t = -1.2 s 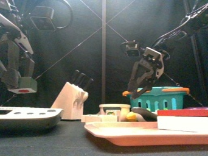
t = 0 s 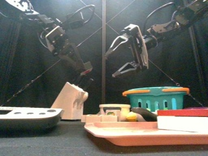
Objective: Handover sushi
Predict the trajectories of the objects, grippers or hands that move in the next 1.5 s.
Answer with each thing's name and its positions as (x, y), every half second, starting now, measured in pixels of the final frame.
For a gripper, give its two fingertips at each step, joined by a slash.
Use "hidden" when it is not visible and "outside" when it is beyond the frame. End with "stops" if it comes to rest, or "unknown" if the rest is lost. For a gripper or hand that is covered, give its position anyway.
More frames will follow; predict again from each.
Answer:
toy sushi roll: (85, 69) (97, 67) (105, 63) (106, 63)
left gripper: (83, 72)/(86, 70) (96, 68)/(94, 70) (104, 64)/(102, 66) (105, 64)/(103, 66)
right gripper: (106, 57)/(113, 76) (101, 50)/(108, 69) (101, 51)/(108, 70) (104, 56)/(111, 65)

